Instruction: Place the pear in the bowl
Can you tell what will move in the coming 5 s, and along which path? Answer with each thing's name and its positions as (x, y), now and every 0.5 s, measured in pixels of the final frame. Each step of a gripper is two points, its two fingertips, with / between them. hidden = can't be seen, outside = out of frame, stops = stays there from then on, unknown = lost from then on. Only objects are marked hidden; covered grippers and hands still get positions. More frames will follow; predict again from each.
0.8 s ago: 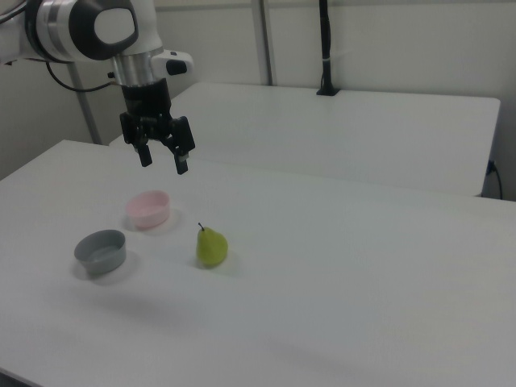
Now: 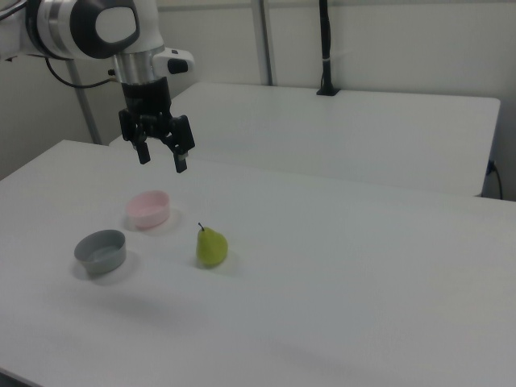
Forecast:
green pear: (211, 247) (211, 247) (211, 247) (211, 247) (211, 247) (211, 247) (204, 237) (186, 214) (169, 191) (155, 175) (145, 168)
gripper: (182, 170)/(148, 163) (187, 169)/(154, 161) (207, 169)/(175, 162) (216, 193)/(183, 189) (220, 227)/(188, 226) (228, 249)/(195, 250) (226, 252)/(201, 253) (219, 222)/(193, 222) (202, 203)/(175, 202) (155, 174)/(131, 170) (157, 180)/(137, 175)

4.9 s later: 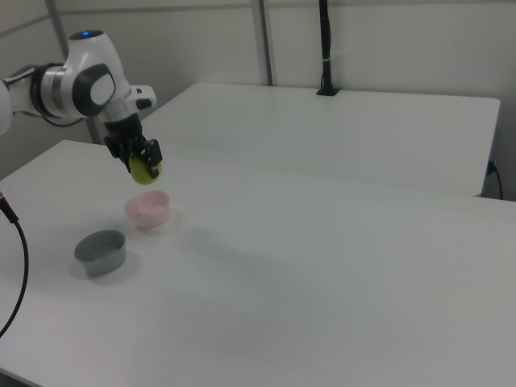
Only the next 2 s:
green pear: (144, 166) (146, 179) (147, 193) (148, 201) (148, 201)
gripper: (155, 177)/(135, 173) (156, 205)/(136, 201) (157, 207)/(134, 202) (159, 174)/(133, 168) (175, 168)/(146, 161)

